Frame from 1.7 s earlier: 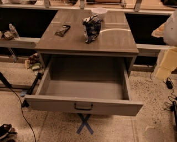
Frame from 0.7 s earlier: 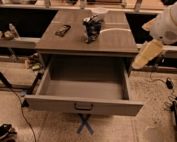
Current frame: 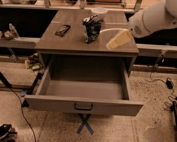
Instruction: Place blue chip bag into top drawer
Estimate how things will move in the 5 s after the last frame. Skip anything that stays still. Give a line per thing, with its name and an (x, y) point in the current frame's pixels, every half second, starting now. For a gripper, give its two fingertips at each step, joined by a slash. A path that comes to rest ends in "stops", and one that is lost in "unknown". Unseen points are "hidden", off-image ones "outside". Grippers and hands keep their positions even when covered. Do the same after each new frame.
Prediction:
blue chip bag: (92, 29) (92, 29) (92, 29) (92, 29) (90, 28) (88, 27) (85, 26) (87, 26) (92, 29) (96, 35) (95, 42)
robot gripper with yellow fingers: (108, 47)/(127, 19) (98, 40)/(118, 18) (91, 40)/(110, 19) (84, 42)/(101, 21) (80, 39)/(96, 21) (78, 35)/(91, 22) (80, 32)/(87, 26) (84, 33)/(89, 27) (89, 37)/(94, 30) (93, 44)/(98, 35) (91, 53)/(97, 42)

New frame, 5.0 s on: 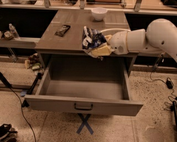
blue chip bag: (95, 42) (93, 44) (90, 52) (86, 63) (81, 74) (80, 78) (80, 82) (82, 84) (85, 83) (85, 82) (81, 85)
robot gripper with yellow fingers: (91, 53)/(97, 42) (90, 55)/(96, 43) (87, 62)/(92, 51) (83, 73)/(88, 62) (79, 84)/(84, 73) (78, 87)/(83, 76) (78, 90)/(82, 79) (78, 91)/(87, 74) (82, 83)/(86, 75) (83, 81)/(90, 71) (81, 84)/(94, 66)

